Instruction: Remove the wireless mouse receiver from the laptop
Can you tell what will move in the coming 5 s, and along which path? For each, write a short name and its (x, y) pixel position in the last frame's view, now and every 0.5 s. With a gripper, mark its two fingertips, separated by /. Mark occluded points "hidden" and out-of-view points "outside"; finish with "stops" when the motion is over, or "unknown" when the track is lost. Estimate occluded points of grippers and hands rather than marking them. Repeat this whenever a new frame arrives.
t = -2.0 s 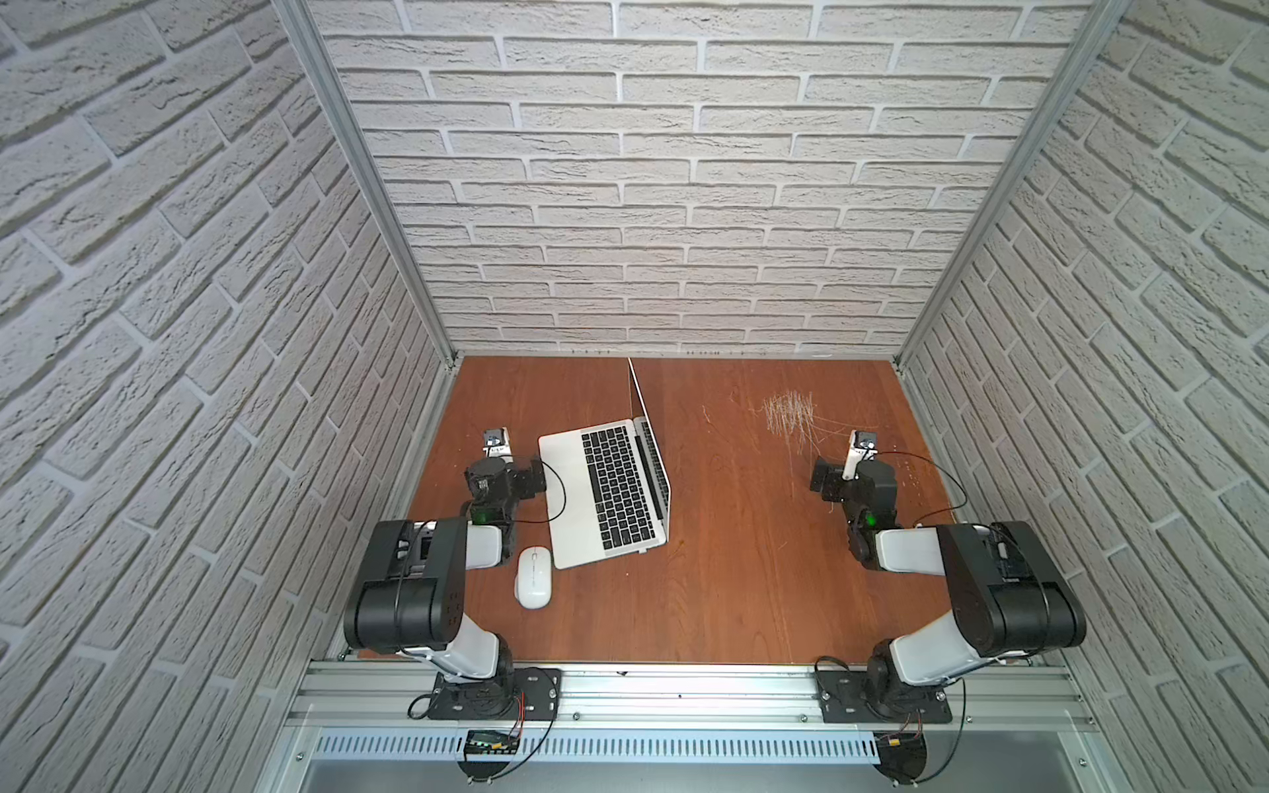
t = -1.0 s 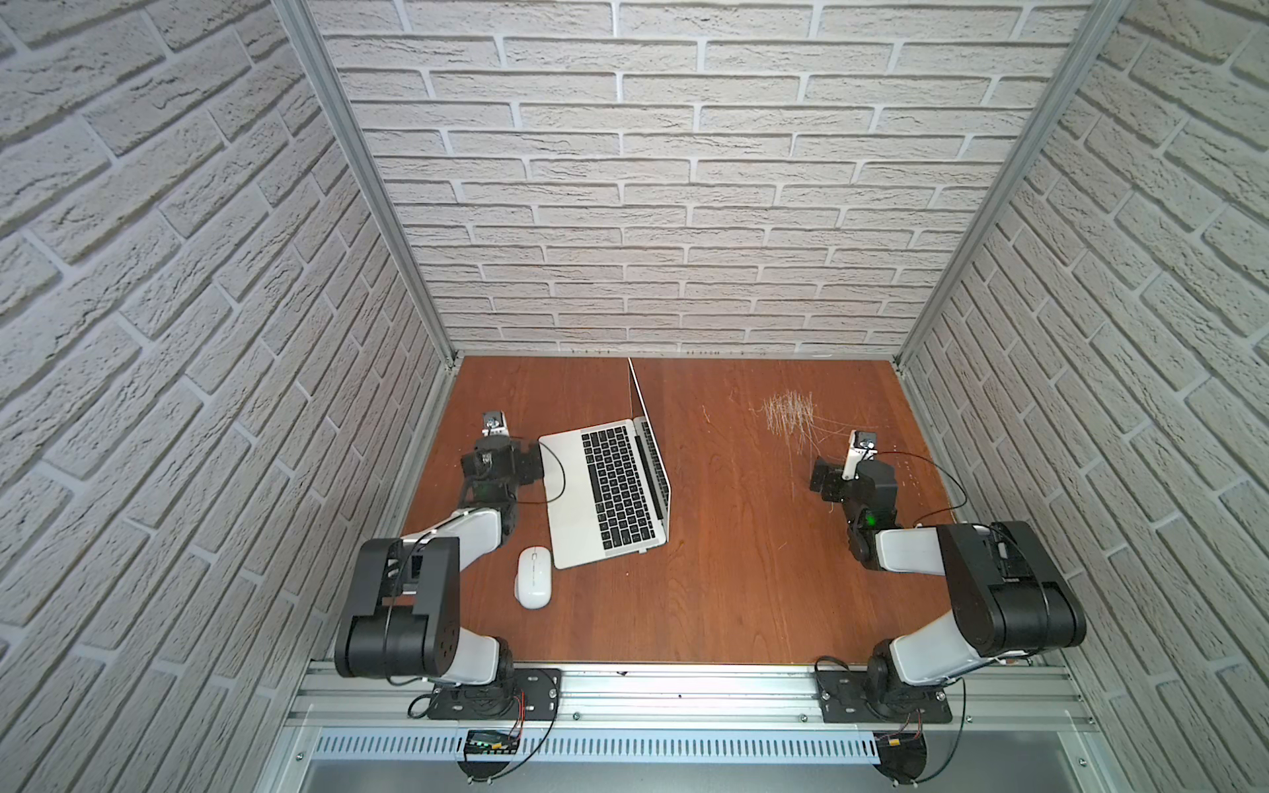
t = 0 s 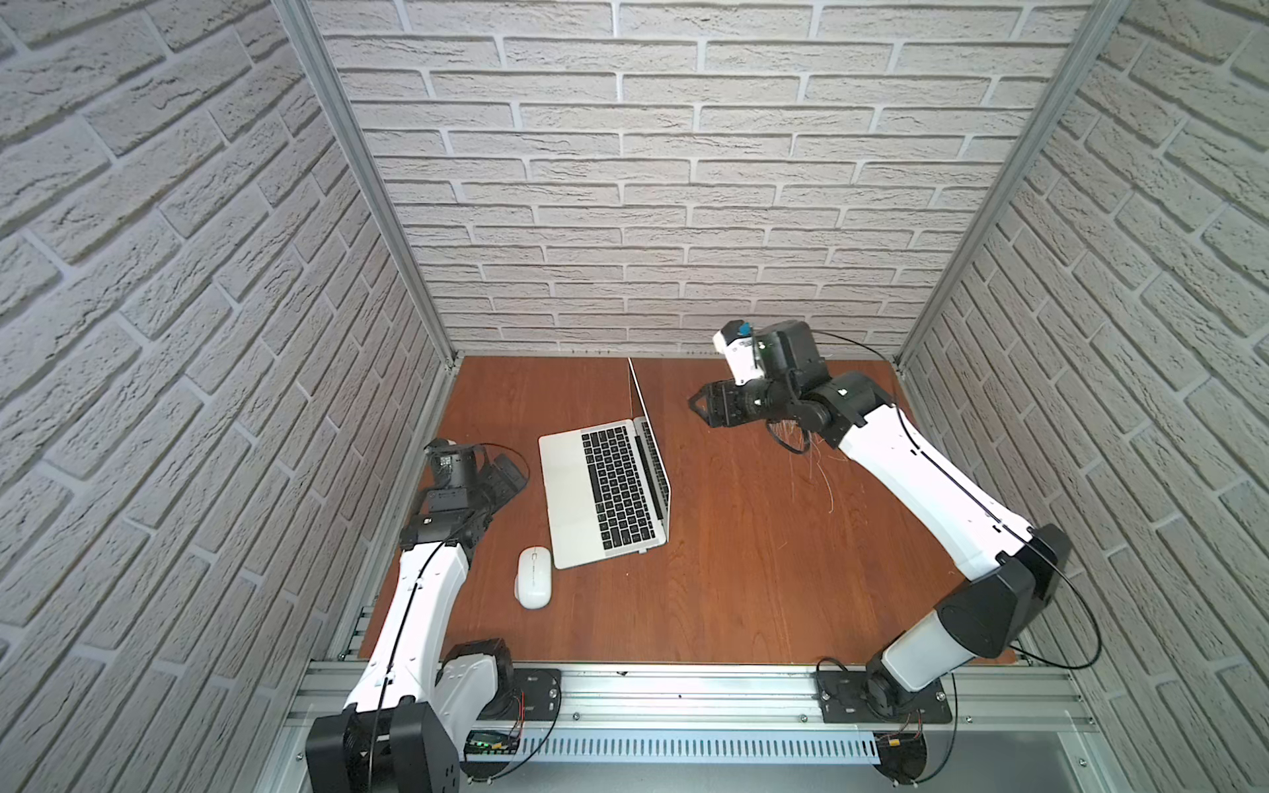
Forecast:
silver laptop: (609, 482) (609, 482) (609, 482) (610, 482) (611, 460) stops
white wireless mouse: (533, 577) (533, 577) (533, 577) (533, 577) (533, 577) (533, 577) (533, 577) (533, 577) (572, 534) (611, 491) (643, 456)
small USB receiver: (642, 551) (642, 551) (642, 551) (662, 541) (674, 506) (677, 496) stops
robot's left gripper: (475, 500)/(514, 467) (480, 510)/(517, 477) (483, 510)/(518, 479) (483, 512)/(518, 480) (484, 512)/(520, 481) (499, 532)/(536, 502) (507, 566)/(550, 537) (512, 586)/(551, 563) (523, 580)/(554, 567) (588, 487)/(614, 475) (636, 465)/(660, 454)
robot's right gripper: (693, 402)/(723, 395) (645, 458)/(667, 448) (655, 464)/(666, 457) (660, 452)/(663, 450) (662, 413)/(664, 411) (658, 392)/(673, 378) (682, 373)/(708, 360) (704, 405)/(730, 393) (715, 429)/(741, 418) (718, 500)/(739, 490) (653, 540)/(674, 510)

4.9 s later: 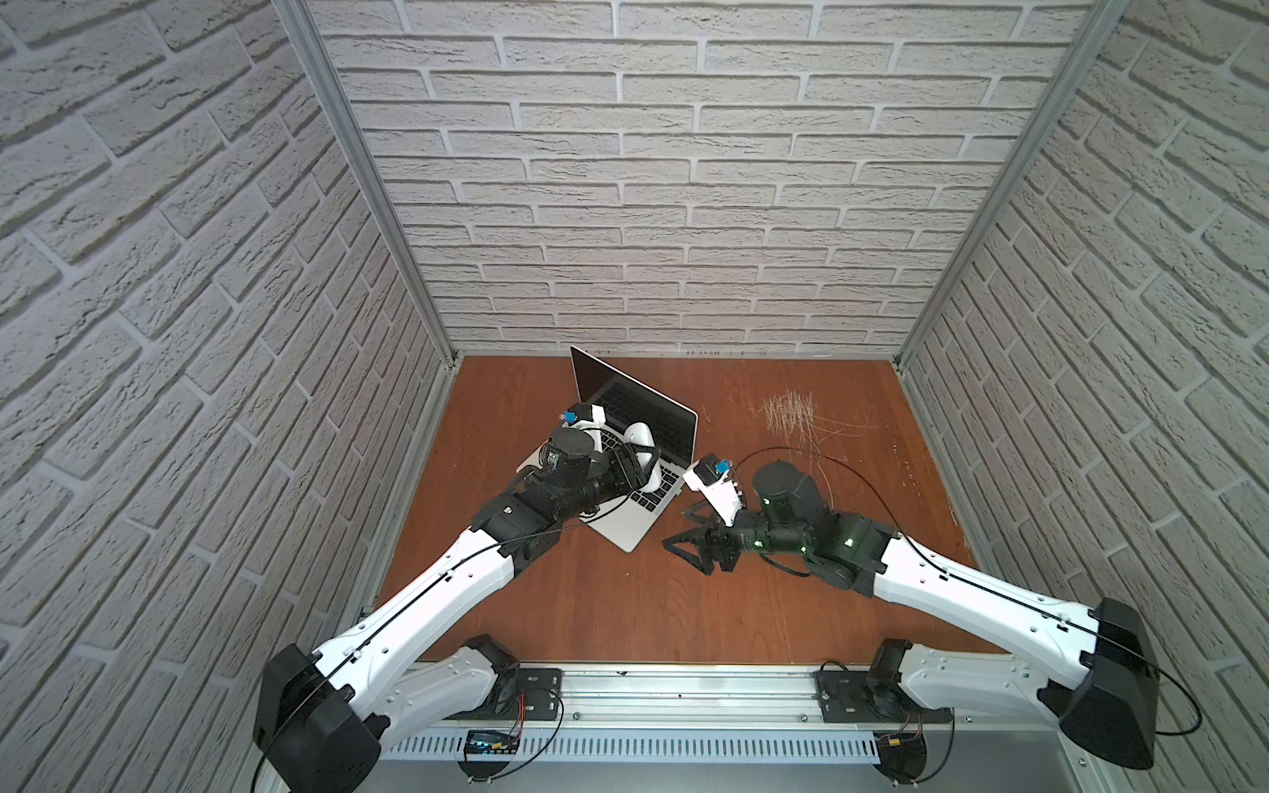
white wireless mouse: (642, 456) (647, 458) (646, 460) (657, 480) hidden hidden (678, 589) (675, 582) stops
robot's left gripper: (632, 462)/(656, 451) (642, 467)/(666, 456) (641, 467)/(664, 455) (595, 487)/(636, 464) (514, 540)/(552, 502) (525, 549)/(563, 512) (523, 548)/(561, 510) (496, 497)/(531, 466) (501, 447)/(528, 424) (517, 455)/(540, 435) (521, 458)/(544, 438)
robot's right gripper: (663, 545)/(682, 516) (636, 501)/(661, 476) (642, 483)/(654, 473) (658, 499)/(669, 487) (680, 570)/(683, 553) (690, 588)/(690, 565) (687, 604)/(688, 562) (679, 521)/(697, 497) (668, 518)/(687, 499) (682, 518)/(699, 502) (683, 514)/(696, 499)

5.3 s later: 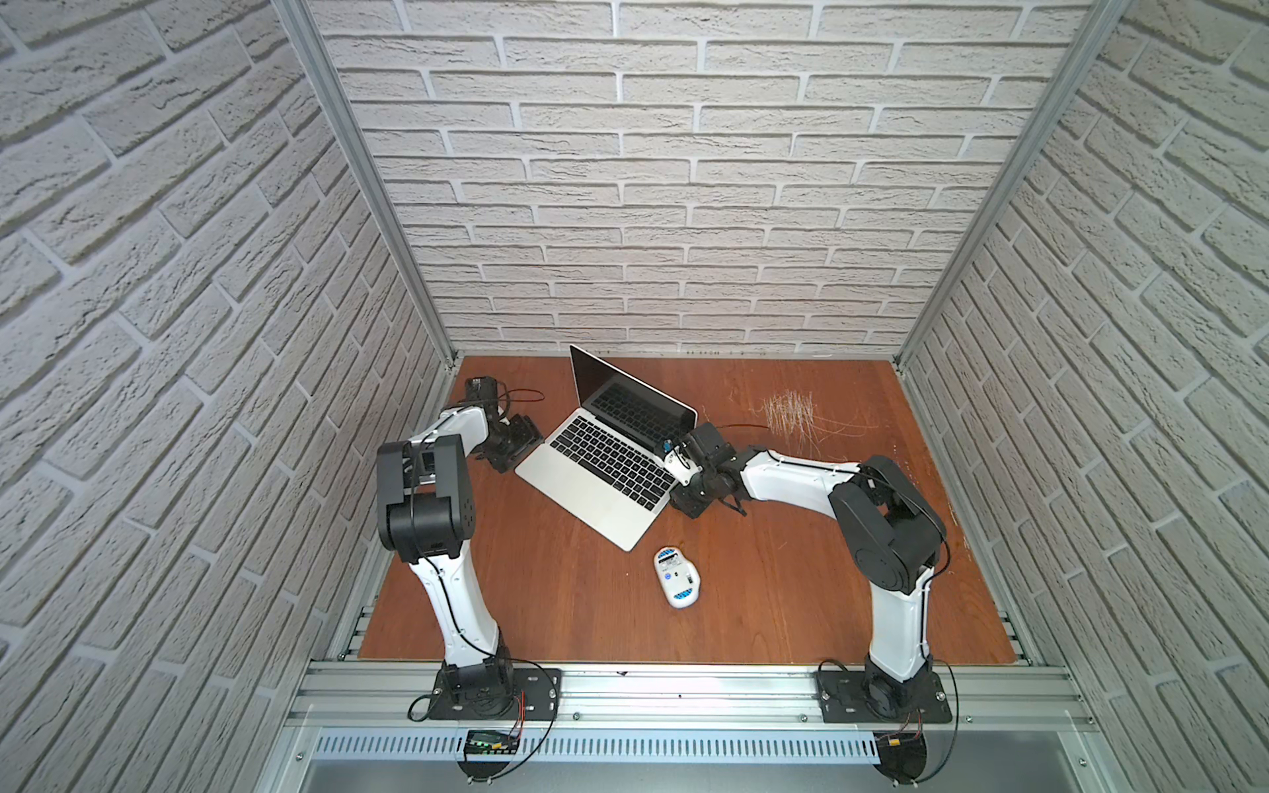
robot's left gripper: (520, 460)/(544, 440) (509, 471)/(537, 454) (508, 474)/(536, 462) (508, 474)/(536, 462) (508, 474)/(536, 462) (500, 480)/(531, 464) (515, 480)/(546, 461) (598, 571)/(626, 563) (617, 540)/(647, 531) (653, 508)/(680, 502) (661, 530)/(684, 525)
robot's right gripper: (672, 505)/(683, 493) (672, 501)/(681, 492) (672, 501)/(681, 491) (674, 495)/(681, 489) (676, 493)/(680, 489) (682, 497)/(686, 493) (710, 516)/(715, 512) (714, 558)/(719, 554) (716, 580)/(721, 576) (711, 603)/(717, 599) (677, 631)/(682, 626)

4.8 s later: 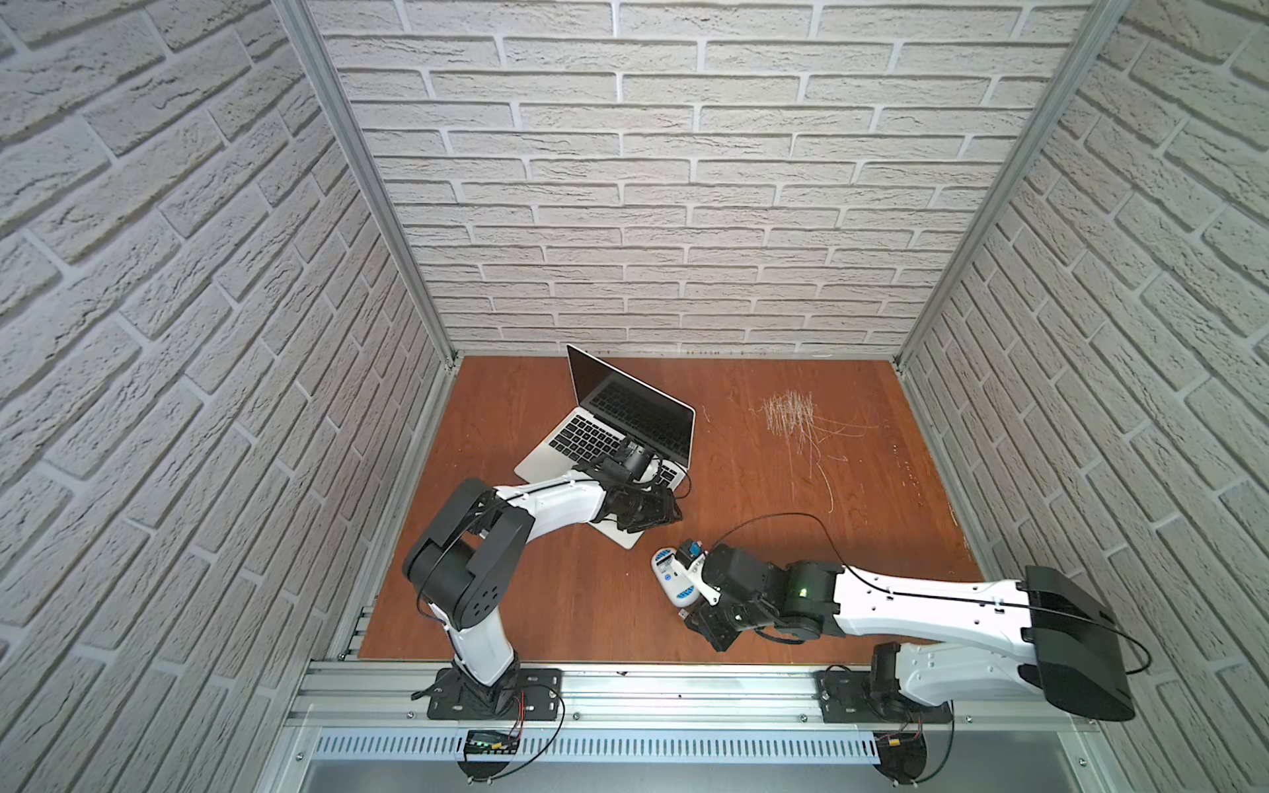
small USB receiver: (682, 615) hidden hidden hidden (650, 617) (638, 619) (634, 619) hidden hidden hidden hidden
robot's left gripper: (659, 523)/(683, 517) (661, 538)/(682, 532) (660, 548)/(681, 541) (655, 550)/(679, 542) (624, 552)/(653, 541) (606, 555)/(633, 542) (601, 558)/(627, 543) (618, 587)/(643, 572) (636, 583)/(657, 569) (646, 581)/(666, 568) (652, 585)/(671, 575)
robot's right gripper: (687, 624)/(692, 618) (660, 624)/(665, 619) (676, 618)/(681, 613) (680, 617)/(685, 611) (657, 622)/(661, 616) (645, 623)/(649, 617) (642, 623)/(647, 617) (714, 585)/(720, 581) (717, 571)/(723, 569) (715, 570)/(721, 568) (705, 571)/(711, 570)

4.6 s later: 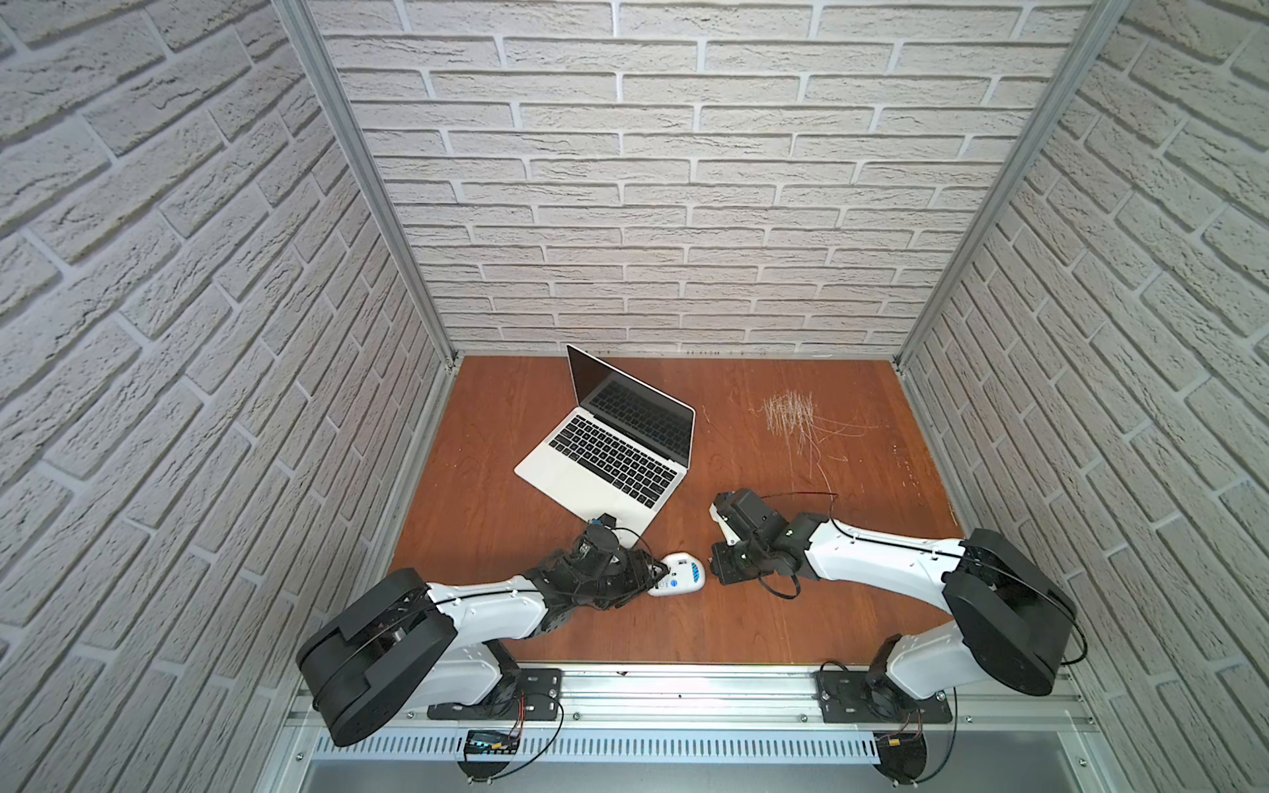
white wireless mouse: (674, 575) (672, 574) (669, 573) (662, 569) (652, 559) (650, 555) (651, 558) (652, 560) stops
small USB receiver: hidden hidden hidden hidden (700, 571) (688, 572) (678, 570) stops
robot's left gripper: (648, 583)/(668, 571) (653, 584)/(671, 574) (660, 577)/(675, 570) (655, 575)/(665, 571) (646, 547)/(657, 549) (642, 550)/(655, 555) (645, 554)/(657, 560) stops
robot's right gripper: (712, 569)/(718, 567) (704, 572)/(710, 571) (699, 574)/(705, 573) (700, 573)/(706, 572) (707, 570)/(712, 568) (690, 575)/(694, 575) (679, 572)/(683, 572) (678, 563)/(682, 564) stops

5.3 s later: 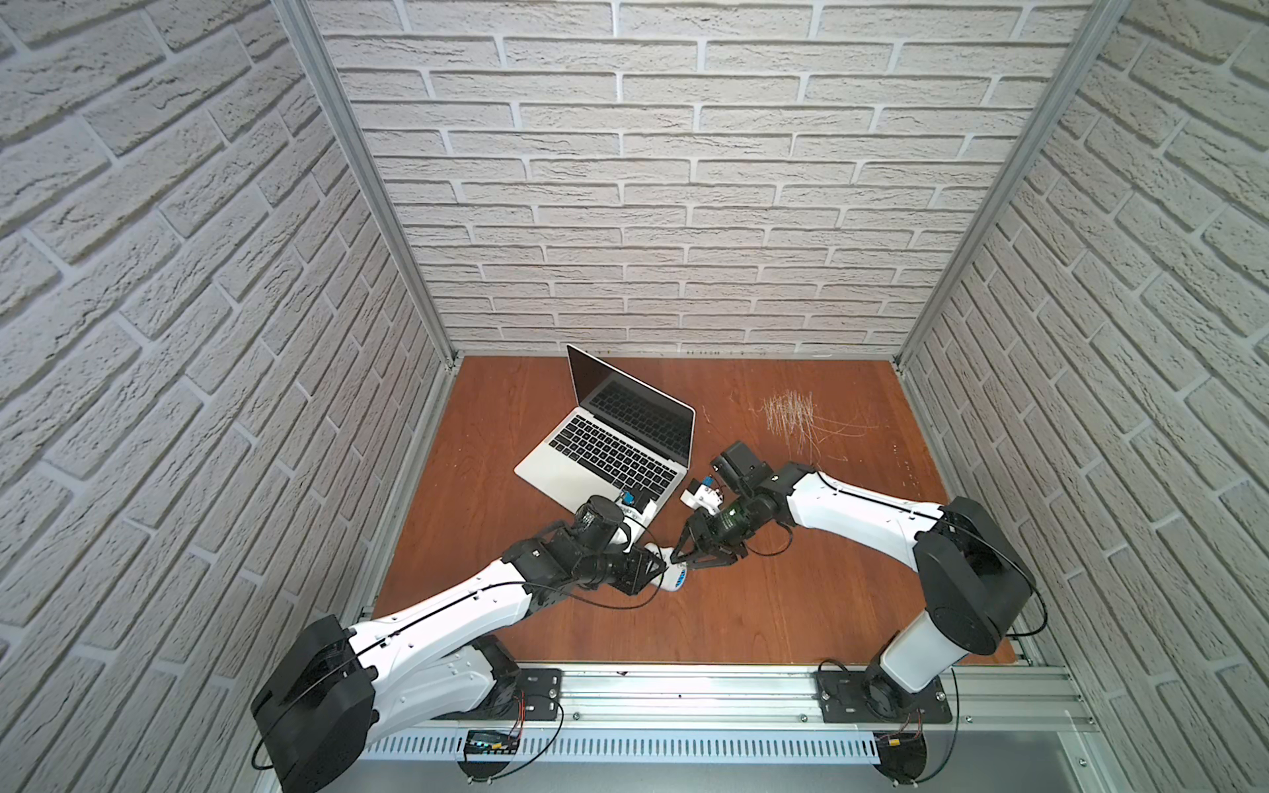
white wireless mouse: (660, 567) (670, 583) (678, 571) (685, 573) (691, 574) stops
robot's left gripper: (653, 562)/(665, 567) (661, 580)/(672, 582) (669, 569)/(678, 569) (678, 571)/(686, 570) stops
robot's right gripper: (673, 560)/(688, 565) (689, 535)/(708, 541) (716, 549)/(735, 549) (713, 561)/(727, 548) (714, 570)/(718, 558) (715, 586)/(718, 574) (715, 575)/(718, 562) (712, 571)/(715, 560) (713, 569)/(716, 558) (711, 573)/(716, 556) (704, 564)/(711, 547)

